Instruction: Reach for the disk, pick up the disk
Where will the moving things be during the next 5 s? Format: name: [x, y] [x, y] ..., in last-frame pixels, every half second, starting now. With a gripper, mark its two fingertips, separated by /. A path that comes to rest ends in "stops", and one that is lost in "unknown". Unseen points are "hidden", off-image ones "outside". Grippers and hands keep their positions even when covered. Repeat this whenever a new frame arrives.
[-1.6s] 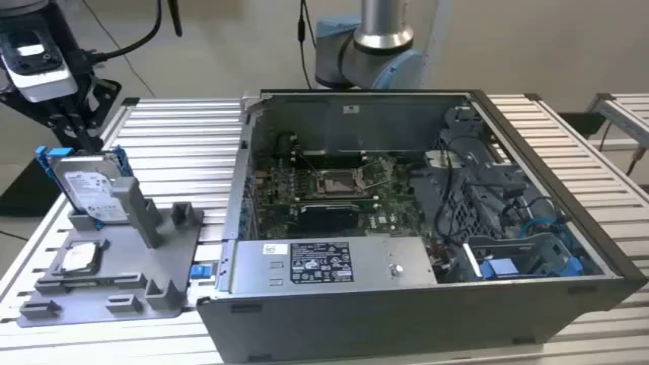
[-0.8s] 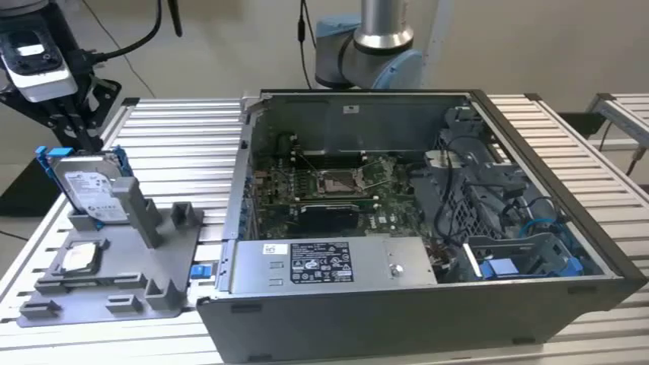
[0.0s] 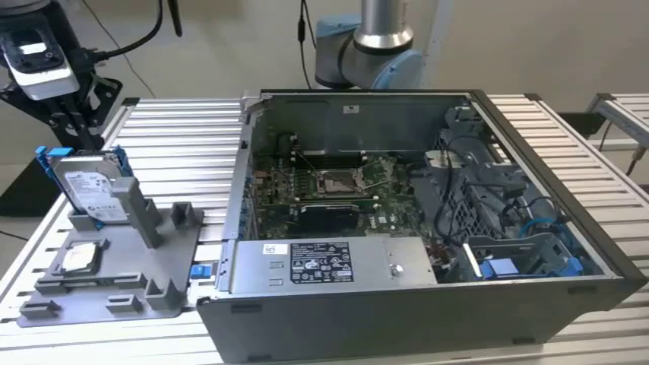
black two-finger gripper: [86, 153]/[93, 153] [86, 150]/[93, 150] [83, 147]/[90, 147] [74, 145]/[81, 144] [61, 143]/[68, 142] [49, 141]/[55, 140] [42, 141]/[48, 140] stops

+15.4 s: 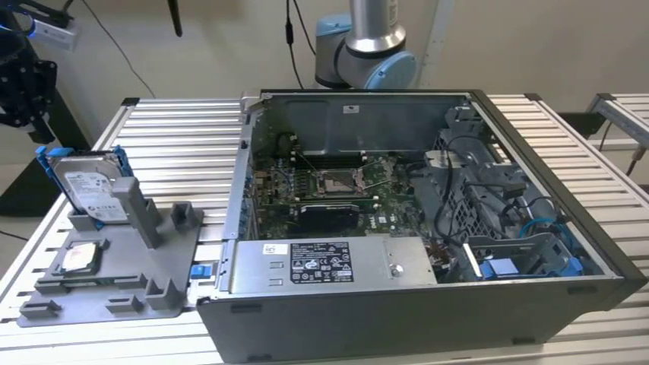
black two-finger gripper: [45, 143]/[48, 140] [44, 143]/[47, 140] [43, 143]/[47, 140] [43, 143]/[46, 140] [43, 144]/[46, 140] [42, 145]/[46, 139] [41, 149]/[49, 137] [39, 154]/[52, 133] [41, 157]/[56, 132] [44, 157]/[59, 133] [46, 158]/[61, 134]

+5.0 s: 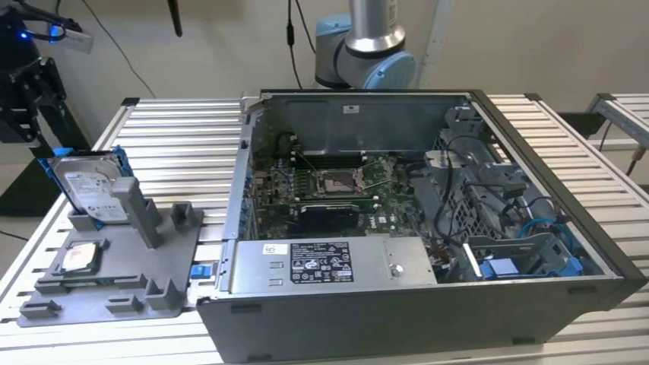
black two-finger gripper: [46, 158]/[61, 134] [44, 159]/[61, 133] [44, 160]/[62, 132] [44, 162]/[63, 133] [45, 162]/[63, 134] [46, 163]/[64, 136] [47, 164]/[65, 137] [48, 165]/[66, 139] [50, 168]/[68, 142] [52, 171]/[69, 144] [54, 173]/[71, 147]

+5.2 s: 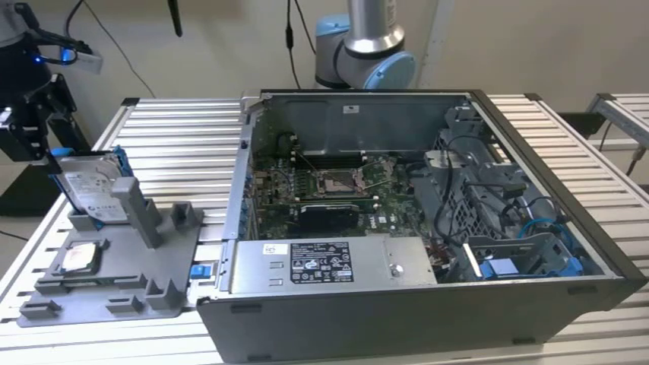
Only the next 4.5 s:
black two-finger gripper: [55, 174]/[72, 148] [57, 178]/[74, 152] [60, 182]/[77, 156] [62, 186]/[80, 159] [65, 189]/[81, 162] [67, 192]/[84, 166] [69, 194]/[85, 168] stops

